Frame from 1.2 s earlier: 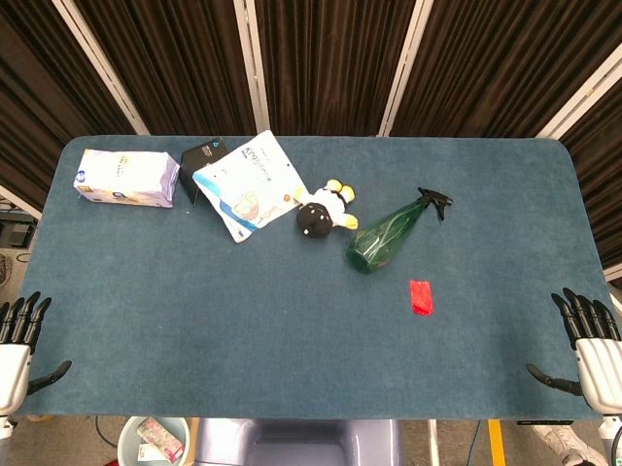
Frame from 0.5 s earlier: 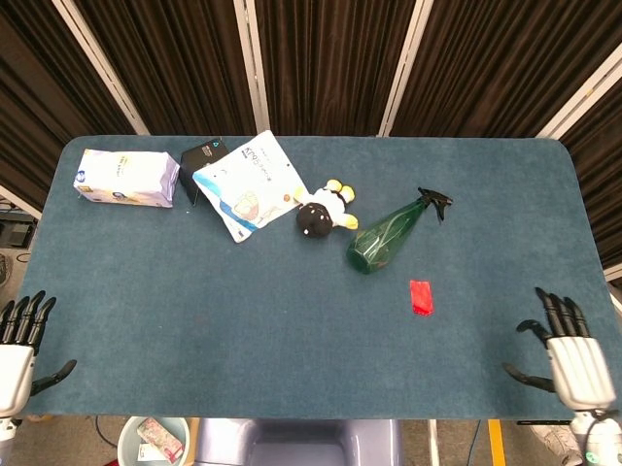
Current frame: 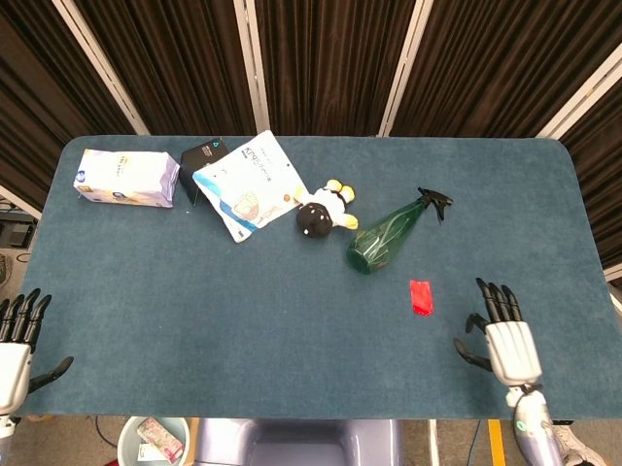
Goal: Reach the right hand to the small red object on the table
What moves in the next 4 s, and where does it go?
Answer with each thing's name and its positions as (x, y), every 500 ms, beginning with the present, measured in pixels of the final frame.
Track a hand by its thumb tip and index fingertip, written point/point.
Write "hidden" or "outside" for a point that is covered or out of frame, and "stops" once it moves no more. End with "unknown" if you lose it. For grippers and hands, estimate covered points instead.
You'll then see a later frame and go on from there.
small red tape strip: (421, 297) (421, 297) (421, 297) (421, 297) (421, 297) (421, 296) (422, 293) (435, 270) (453, 241)
left robot hand: (72, 358)/(51, 296) (75, 356)/(53, 295) (75, 355)/(55, 293) (70, 350)/(48, 289) (66, 348)/(43, 287) stops
right robot hand: (455, 340)/(467, 331) (432, 326)/(442, 315) (421, 318)/(430, 307) (415, 313)/(424, 305) (415, 308)/(424, 305) (416, 306)/(426, 311) (420, 302)/(428, 309) (438, 277)/(446, 286) (458, 249)/(467, 260)

